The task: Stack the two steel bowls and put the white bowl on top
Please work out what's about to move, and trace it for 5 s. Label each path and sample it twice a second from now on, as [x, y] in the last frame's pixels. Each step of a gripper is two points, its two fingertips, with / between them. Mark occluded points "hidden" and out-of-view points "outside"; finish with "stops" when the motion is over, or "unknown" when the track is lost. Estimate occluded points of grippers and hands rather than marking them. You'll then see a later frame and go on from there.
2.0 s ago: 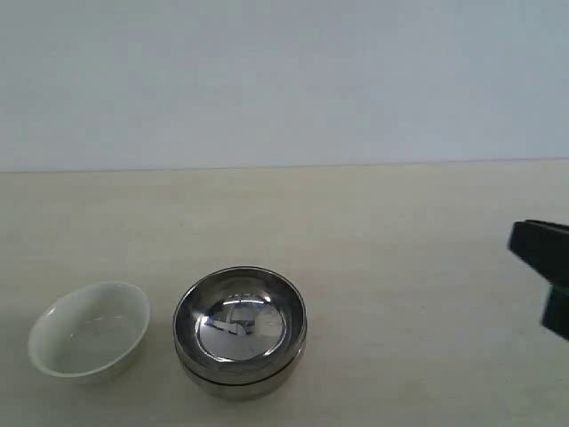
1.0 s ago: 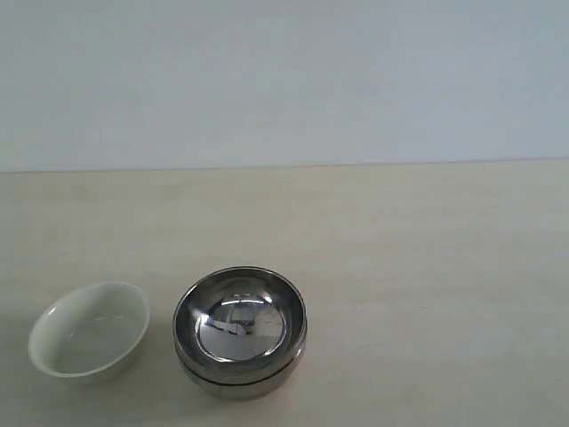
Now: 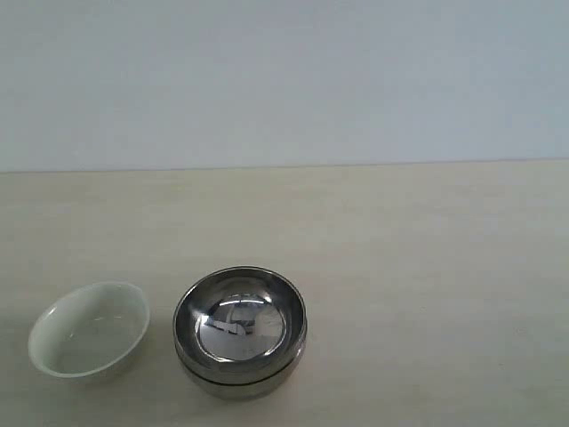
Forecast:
robot's left gripper: outside outside outside outside outside outside outside outside [4, 289]/[58, 271] [6, 339]/[61, 324] [21, 360]/[58, 350]

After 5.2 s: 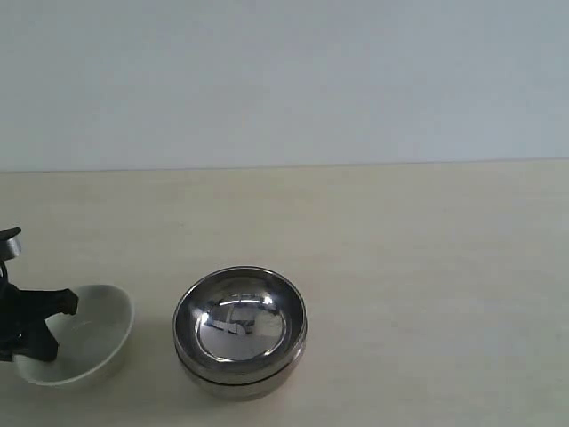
white bowl: [75, 337] [80, 331] [114, 275] [148, 219] [216, 271] [229, 303] [244, 318] [247, 320] [251, 321] [249, 326] [249, 326]
robot's left gripper: [37, 360]/[50, 356] [41, 340]/[45, 339] [47, 245]/[50, 244] [117, 233]/[120, 231] [184, 281]/[187, 280] [195, 309]/[198, 308] [195, 303]/[217, 296] [197, 306]/[233, 292] [188, 291]/[225, 279] [194, 314]/[226, 307] [260, 323]/[274, 322]

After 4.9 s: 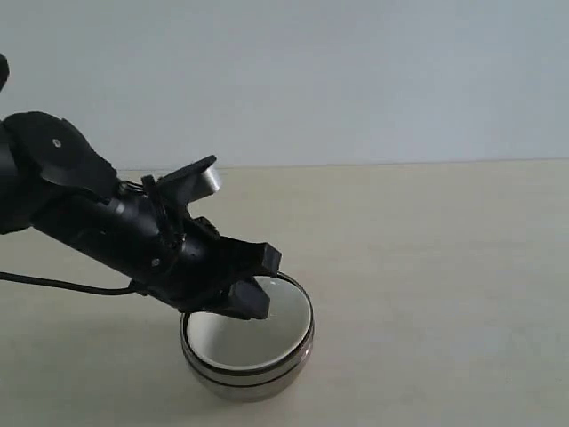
robot's left gripper: [254, 310]/[268, 309] [261, 346]/[275, 345] [282, 333]/[296, 332] [282, 350]/[296, 349] [282, 357]/[295, 356] [282, 368]/[296, 367] [278, 321]/[287, 322] [207, 239]/[210, 240] [121, 390]/[124, 390] [116, 396]/[119, 397] outside

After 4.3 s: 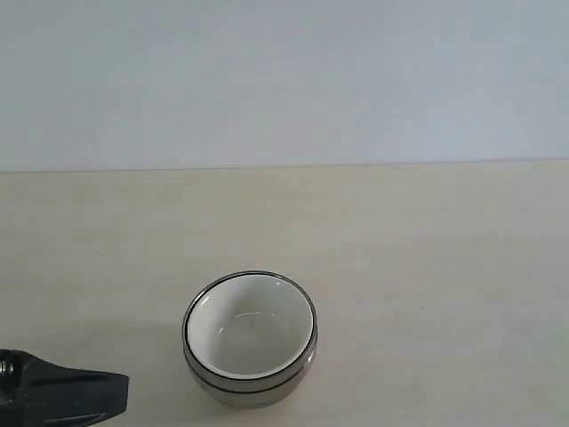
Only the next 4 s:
robot's left gripper: [116, 396]/[119, 397] [66, 347]/[69, 347] outside outside outside outside outside outside outside

